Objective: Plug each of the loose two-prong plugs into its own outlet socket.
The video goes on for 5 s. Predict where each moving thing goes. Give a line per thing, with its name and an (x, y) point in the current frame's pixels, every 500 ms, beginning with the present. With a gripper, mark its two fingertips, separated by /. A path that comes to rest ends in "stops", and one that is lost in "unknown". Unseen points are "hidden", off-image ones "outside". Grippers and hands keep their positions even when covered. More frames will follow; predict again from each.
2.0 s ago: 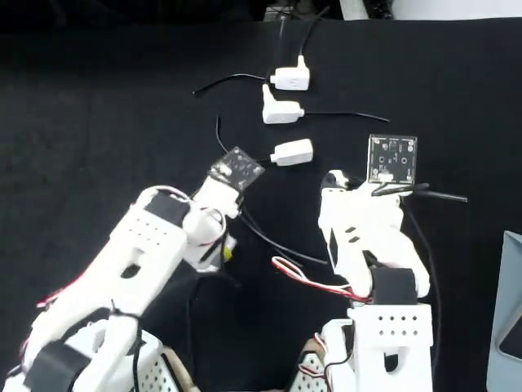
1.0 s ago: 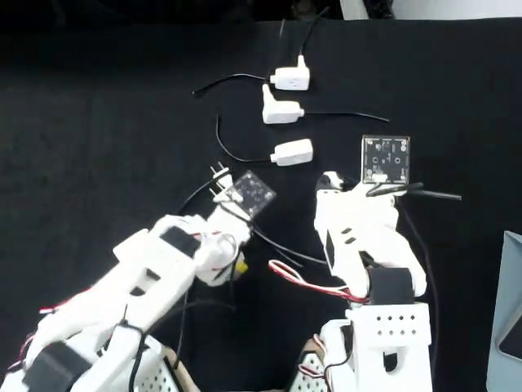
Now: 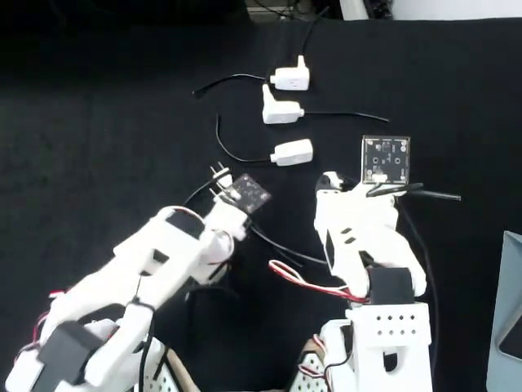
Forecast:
white outlet socket with black cord: hidden hidden (191, 254) (188, 255) (188, 255) (190, 255) (193, 255) (194, 255) hidden hidden (208, 256)
left gripper: (217, 263)/(189, 245) (210, 260)/(182, 247) (202, 253)/(176, 245) (206, 245)/(176, 241) (206, 245)/(177, 244) (206, 244)/(181, 241) (213, 242)/(186, 235) (217, 252)/(188, 239) (227, 259)/(197, 243) stops

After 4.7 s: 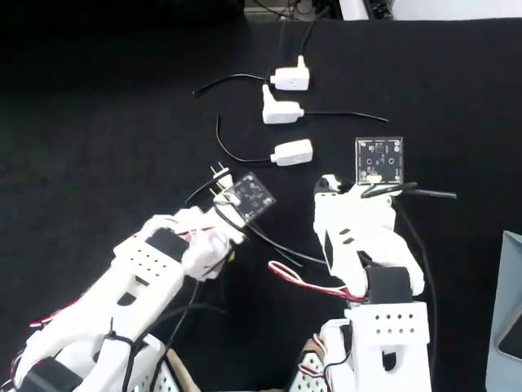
white outlet socket with black cord: hidden (208, 256) (201, 255) (202, 253) (203, 252) (203, 251) (203, 254) (199, 255) stops
white two-prong plug with black cord: (329, 182) (329, 182) (329, 182) (329, 183) (329, 184) (329, 185) (329, 185) (282, 199) (220, 238) hidden hidden
left gripper: (232, 257)/(199, 243) (228, 263)/(196, 245) (223, 254)/(195, 242) (223, 253)/(195, 241) (222, 253)/(195, 241) (221, 252)/(196, 240) (221, 258)/(191, 242) (170, 232)/(146, 228) (137, 234)/(114, 236) (129, 232)/(111, 236) (129, 232)/(111, 236)
right gripper: (321, 183)/(339, 181) (321, 183)/(339, 181) (321, 183)/(339, 181) (321, 184)/(339, 182) (321, 185)/(339, 183) (321, 185)/(339, 184) (321, 185)/(339, 184) (274, 203)/(291, 196) (214, 244)/(228, 233) (205, 247)/(218, 235) (204, 247)/(217, 235)

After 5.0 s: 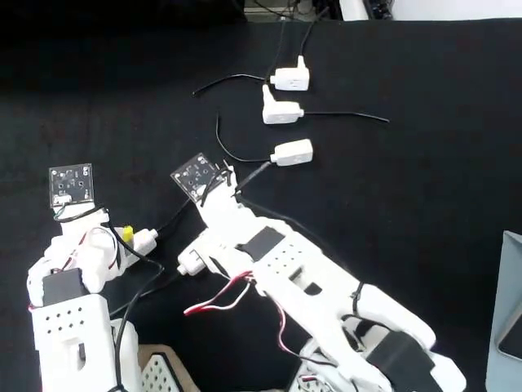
white outlet socket with black cord: (197, 255) (197, 255) (197, 255) (198, 255) (200, 255) (200, 255) (200, 247) hidden hidden hidden (198, 148)
white two-prong plug with black cord: hidden hidden hidden hidden (210, 240) (210, 240) hidden hidden hidden hidden (220, 152)
left gripper: (129, 232)/(111, 236) (129, 233)/(111, 237) (129, 233)/(111, 237) (138, 238)/(119, 239) (185, 264)/(158, 250) (204, 267)/(179, 248) (206, 257)/(187, 241) (197, 221)/(180, 206) (187, 179)/(170, 164) (192, 157)/(171, 142) (184, 158)/(161, 146)
right gripper: (204, 247)/(217, 235) (204, 247)/(217, 236) (204, 247)/(218, 235) (215, 242)/(233, 229) (270, 222)/(289, 211) (282, 208)/(299, 201) stops

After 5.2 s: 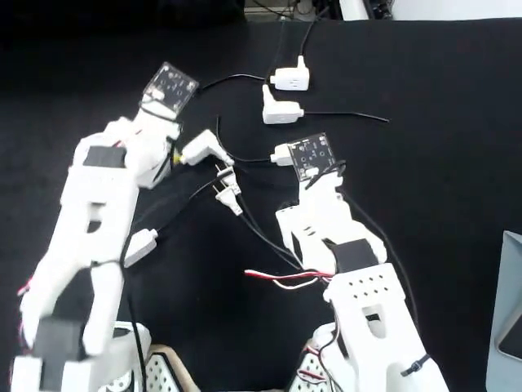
white two-prong plug with black cord: (228, 178) (228, 178) (228, 178) (228, 178) (228, 178) (228, 176) (227, 173) (225, 170) (236, 166) (249, 162) (273, 165)
left gripper: (179, 159)/(155, 149) (161, 194)/(138, 189) (144, 228)/(121, 230) (133, 226)/(113, 230) (123, 224)/(106, 229) stops
right gripper: (283, 207)/(299, 202) (266, 218)/(282, 211) (249, 229)/(265, 220) (238, 211)/(255, 201) (227, 193)/(245, 183) (222, 184)/(240, 175) (222, 182)/(238, 174) (221, 180)/(236, 173) (230, 177)/(246, 172) (242, 174)/(258, 172) (266, 180)/(281, 180)

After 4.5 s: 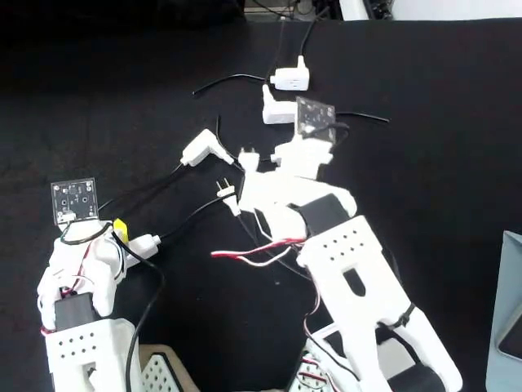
white two-prong plug with black cord: (249, 162) (273, 165) (298, 168) (296, 181) (294, 185) hidden hidden (294, 185) hidden hidden hidden
right gripper: (242, 174)/(258, 172) (266, 180)/(281, 180) (289, 186)/(304, 187) (287, 194)/(305, 193) (289, 199)/(307, 191) (298, 206)/(308, 191) (286, 220)/(295, 203) (268, 234)/(277, 217) (288, 199)/(303, 189) (255, 212)/(269, 202) (258, 203)/(272, 198)

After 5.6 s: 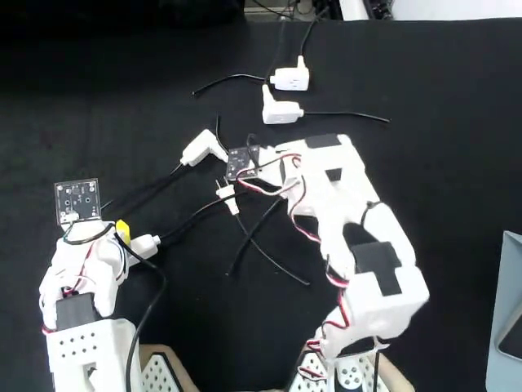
white two-prong plug with black cord: hidden hidden (292, 216) (270, 240) (262, 225) hidden hidden hidden hidden hidden hidden
white outlet socket with black cord: (139, 249) (139, 249) (139, 249) (139, 249) (132, 234) stops
right gripper: (288, 194)/(300, 185) (287, 194)/(300, 184) (293, 217)/(294, 202) (271, 244)/(269, 229) (260, 233)/(265, 218) (263, 238)/(268, 223) (265, 242)/(271, 228) (270, 251)/(276, 236) stops

